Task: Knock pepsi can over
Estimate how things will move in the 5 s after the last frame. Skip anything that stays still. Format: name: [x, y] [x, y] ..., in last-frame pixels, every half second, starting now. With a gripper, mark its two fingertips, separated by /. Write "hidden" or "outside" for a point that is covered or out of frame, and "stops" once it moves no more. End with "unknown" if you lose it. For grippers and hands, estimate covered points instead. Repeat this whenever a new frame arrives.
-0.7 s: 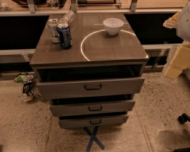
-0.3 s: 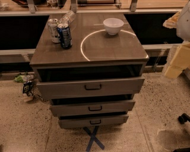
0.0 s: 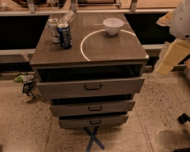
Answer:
robot gripper with yellow fingers: [155, 75]/[157, 23] [134, 64]/[141, 19] [114, 56]/[126, 18] [96, 50]/[111, 18] [82, 50]/[96, 18] [81, 51]/[96, 23] [75, 49]/[92, 26] [67, 46]/[85, 26] [60, 46]/[76, 25] [55, 46]/[69, 26] [55, 41]/[62, 30]

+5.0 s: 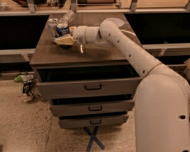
blue pepsi can: [64, 36] [71, 29] [73, 25] [73, 23] [73, 20] [73, 27] [72, 34] [73, 39] [75, 44] [78, 49] [80, 49]
robot gripper with yellow fingers: [55, 41]/[62, 30] [63, 35]/[69, 22] [67, 32]/[69, 18] [69, 31]/[67, 15] [71, 29]/[65, 13] [73, 36]/[65, 21] [74, 43]/[64, 28] [76, 49]/[64, 34] [80, 52]/[64, 34] [84, 55]/[65, 33] [84, 56]/[67, 30]

